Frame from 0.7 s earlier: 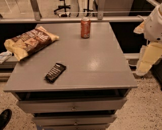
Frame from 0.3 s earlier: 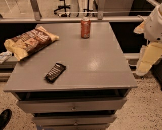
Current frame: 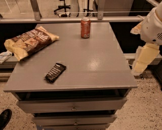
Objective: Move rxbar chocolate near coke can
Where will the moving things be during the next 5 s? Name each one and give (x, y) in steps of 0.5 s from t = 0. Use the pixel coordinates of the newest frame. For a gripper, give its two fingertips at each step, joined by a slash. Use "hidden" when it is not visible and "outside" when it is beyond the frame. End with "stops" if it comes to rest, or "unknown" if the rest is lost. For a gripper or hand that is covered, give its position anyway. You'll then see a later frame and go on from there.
black rxbar chocolate bar: (55, 73) (55, 73) (55, 73) (55, 73) (55, 73) (55, 73) (55, 72) (55, 72) (54, 71) (58, 69) (64, 66)
robot gripper with yellow fingers: (135, 74)/(131, 32) (116, 72)/(116, 34) (99, 74)/(101, 39) (82, 77)/(87, 45) (65, 80)/(73, 50) (59, 82)/(68, 53) (56, 79)/(65, 57) (56, 75)/(62, 61) (60, 70)/(62, 63) (66, 64)/(66, 62) (71, 59)/(71, 58)

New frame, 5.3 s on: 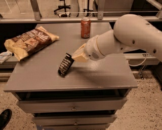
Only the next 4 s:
black rxbar chocolate bar: (66, 65) (81, 55) (89, 47) (92, 42) (93, 40) (93, 39) (93, 39) (93, 40) (92, 40)
robot gripper with yellow fingers: (72, 58)/(72, 56) (85, 47)/(85, 45) (93, 39)/(93, 37) (96, 34)/(96, 32) (96, 33)/(96, 32) (96, 32)/(96, 31) (96, 32)/(96, 31) (95, 38)/(103, 25) (100, 42)/(112, 21)

